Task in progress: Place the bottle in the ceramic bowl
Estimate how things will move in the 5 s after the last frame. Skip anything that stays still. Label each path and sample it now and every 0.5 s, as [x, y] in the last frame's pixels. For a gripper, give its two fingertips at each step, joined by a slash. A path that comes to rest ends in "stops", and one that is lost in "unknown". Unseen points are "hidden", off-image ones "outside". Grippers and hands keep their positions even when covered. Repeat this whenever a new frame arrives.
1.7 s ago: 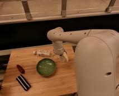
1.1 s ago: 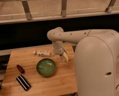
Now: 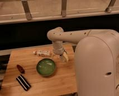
robot's right gripper: [54, 60]/[67, 62] [54, 60]/[67, 62] [51, 58]/[64, 56] [44, 57]/[56, 52] [44, 56]/[56, 50] [37, 50]/[47, 42] [36, 50]/[46, 41] [40, 48]/[49, 42] [41, 48]/[50, 42] [40, 49]/[47, 42] [40, 49]/[46, 42]

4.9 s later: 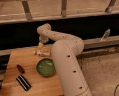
white labelled plastic bottle: [43, 53] [43, 53] [43, 53] [43, 53] [44, 53] [45, 49] [46, 49] [47, 55] [44, 59] [44, 60] [45, 61]
robot's right gripper: [40, 49]/[46, 42] [40, 53]/[46, 45] [39, 56]/[45, 48] [39, 57]/[44, 52] [41, 54]/[43, 52] [43, 48]/[43, 48] [44, 47]/[45, 47] [45, 54]/[46, 53] [42, 59]/[42, 58] [39, 61]/[44, 57] [37, 62]/[46, 56]

